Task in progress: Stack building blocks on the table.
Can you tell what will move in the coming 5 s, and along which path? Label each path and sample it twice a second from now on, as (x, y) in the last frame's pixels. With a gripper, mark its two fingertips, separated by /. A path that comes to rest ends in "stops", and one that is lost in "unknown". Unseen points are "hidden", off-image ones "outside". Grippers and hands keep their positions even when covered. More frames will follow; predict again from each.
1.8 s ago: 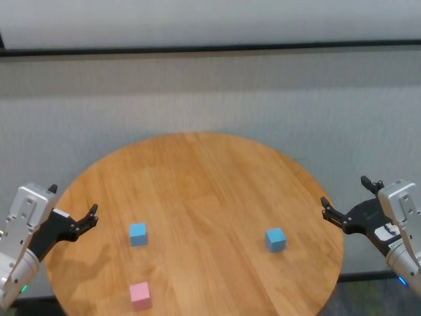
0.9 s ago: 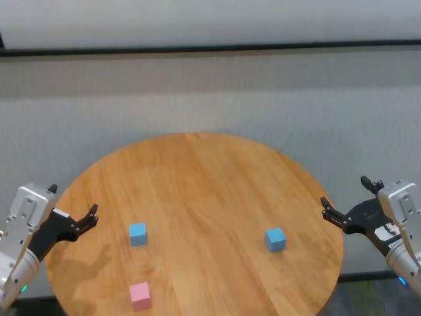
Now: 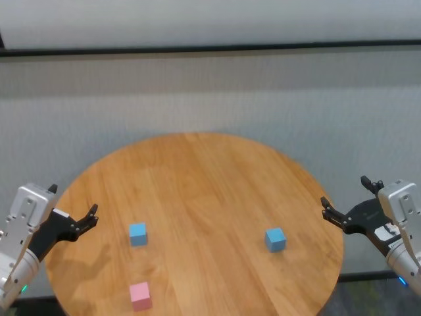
robot's left gripper: (54, 180)/(92, 199) (54, 179)/(92, 200) (65, 183)/(100, 211) (99, 201)/(128, 235) (136, 222)/(159, 261) (148, 240)/(166, 280) (146, 251)/(163, 291) (147, 254)/(163, 293) (145, 256)/(160, 294) (143, 260)/(159, 296) (142, 263)/(158, 299)

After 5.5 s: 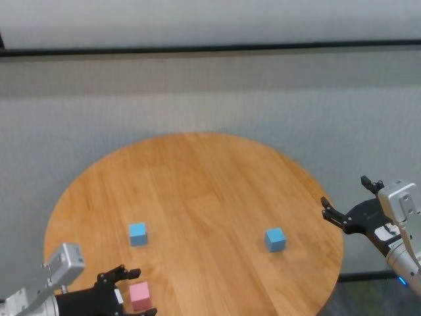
pink cube: (140, 296) (143, 298) (144, 301) (162, 275) (180, 249) (199, 224) (202, 213) (200, 204) (202, 212) (205, 223) (200, 223)
robot's left gripper: (143, 266)/(158, 303) (148, 275)/(160, 310) (151, 281)/(160, 306) (151, 277)/(157, 294) (164, 246)/(172, 261) (196, 210)/(205, 225) (204, 194)/(215, 207) (201, 190)/(212, 201) (204, 201)/(214, 212) (205, 210)/(215, 221) (202, 209)/(212, 219)

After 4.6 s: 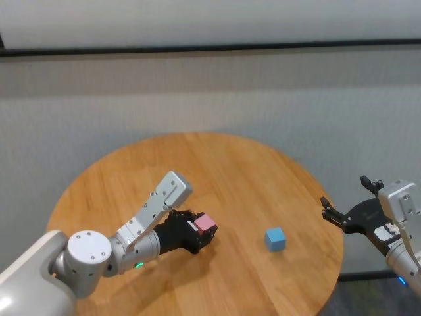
pink cube: (205, 225) (198, 223) (193, 221) (195, 223) stops
robot's left gripper: (205, 210)/(215, 221) (200, 209)/(210, 218) (194, 209)/(204, 218) (194, 208)/(206, 219) (190, 198)/(209, 214) (170, 180)/(197, 201) (140, 175)/(168, 198) (119, 180)/(148, 203) stops
robot's right gripper: (324, 199)/(360, 180) (324, 199)/(360, 180) (324, 199)/(360, 180) (324, 199)/(360, 180) (324, 199)/(360, 180) (324, 199)/(360, 180) (324, 199)/(360, 180) (322, 199)/(359, 181) (310, 203)/(346, 184) (296, 210)/(333, 195) (284, 220)/(322, 210)

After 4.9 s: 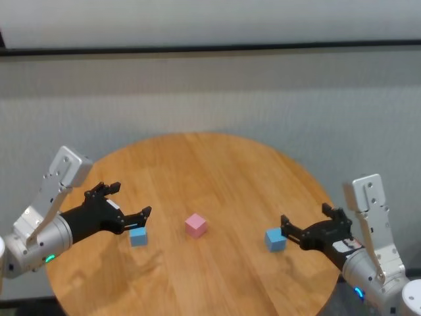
blue cube: (276, 240) (276, 240) (276, 240) (276, 240) (276, 240) (276, 240) (276, 240) (276, 240) (276, 240) (276, 240) (268, 231)
robot's right gripper: (287, 218)/(324, 207) (278, 228)/(315, 219) (270, 236)/(307, 227) (267, 239)/(303, 230) (262, 240)/(298, 231) (259, 240)/(295, 232) (257, 239)/(292, 231) (255, 240)/(290, 232) (256, 240)/(290, 233) (260, 240)/(287, 235) (262, 237)/(279, 234)

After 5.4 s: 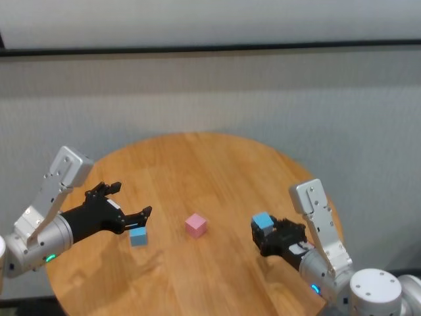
blue cube: (262, 224) (251, 206) (233, 209) (217, 213) (202, 208) (200, 206) (198, 207) (197, 209) (195, 211) (196, 212) (197, 213)
robot's right gripper: (257, 227)/(270, 222) (243, 213)/(255, 207) (226, 213)/(237, 206) (211, 216)/(220, 208) (195, 214)/(205, 206) (191, 211)/(201, 204) (189, 215)/(199, 207) (188, 217)/(197, 209) (187, 215)/(197, 207) (187, 214)/(197, 206) (189, 217)/(199, 209)

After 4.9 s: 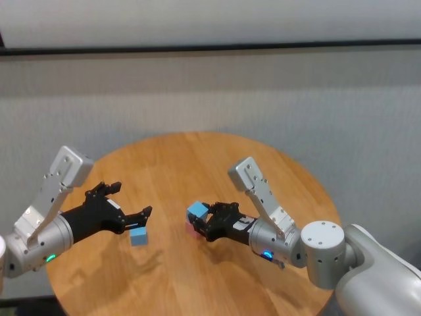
robot's left gripper: (120, 180)/(149, 203) (120, 180)/(149, 203) (120, 180)/(149, 203) (120, 180)/(149, 203) (120, 180)/(149, 203) (119, 180)/(148, 203) (113, 184)/(143, 207) (114, 192)/(146, 214) (117, 200)/(149, 219) (118, 207)/(151, 224) (121, 210)/(153, 226)
robot's right gripper: (189, 216)/(198, 209) (189, 218)/(199, 211) (186, 215)/(200, 205) (191, 200)/(214, 184) (228, 179)/(258, 162) (259, 185)/(290, 171) stops

